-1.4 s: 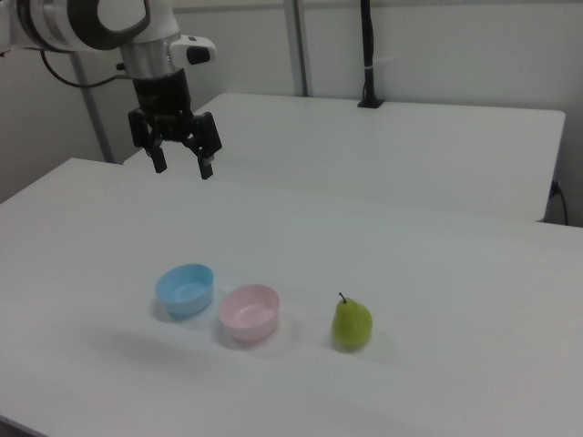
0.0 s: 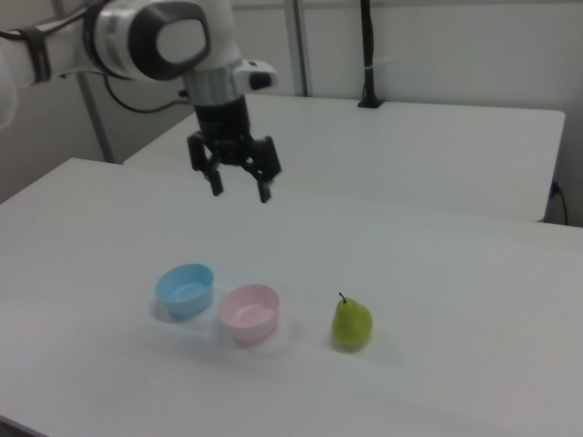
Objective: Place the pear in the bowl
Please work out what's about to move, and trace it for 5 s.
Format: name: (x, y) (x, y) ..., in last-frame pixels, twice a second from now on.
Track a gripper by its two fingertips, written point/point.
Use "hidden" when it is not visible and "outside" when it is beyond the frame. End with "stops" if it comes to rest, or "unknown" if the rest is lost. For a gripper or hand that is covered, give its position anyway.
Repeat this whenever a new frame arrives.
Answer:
green pear: (352, 323) (352, 323) (352, 323) (352, 324) (352, 324) (352, 323) (333, 301) (306, 297) (277, 296) (248, 295) (246, 302)
gripper: (265, 200)/(221, 195) (326, 240)/(279, 234) (360, 289)/(313, 283) (375, 318)/(329, 313) (370, 329)/(336, 326) (370, 328)/(336, 325) (356, 308)/(322, 303) (297, 294)/(267, 288) (254, 296)/(226, 291) (259, 299)/(231, 295) (264, 306)/(236, 302)

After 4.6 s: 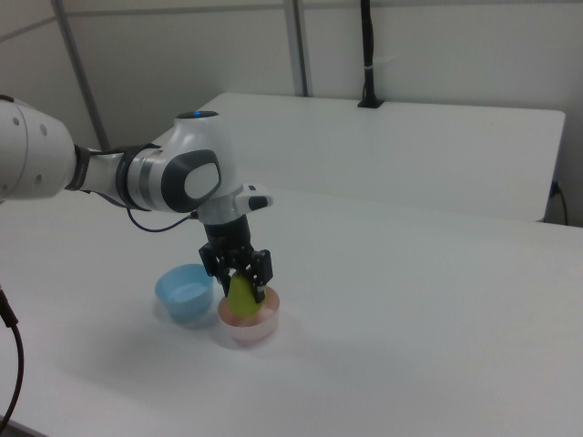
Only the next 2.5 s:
green pear: (243, 295) (247, 303) stops
gripper: (260, 300)/(232, 296) (264, 306)/(236, 302) (265, 298)/(228, 292) (252, 245)/(214, 240) (210, 188)/(172, 183) (182, 168)/(143, 163)

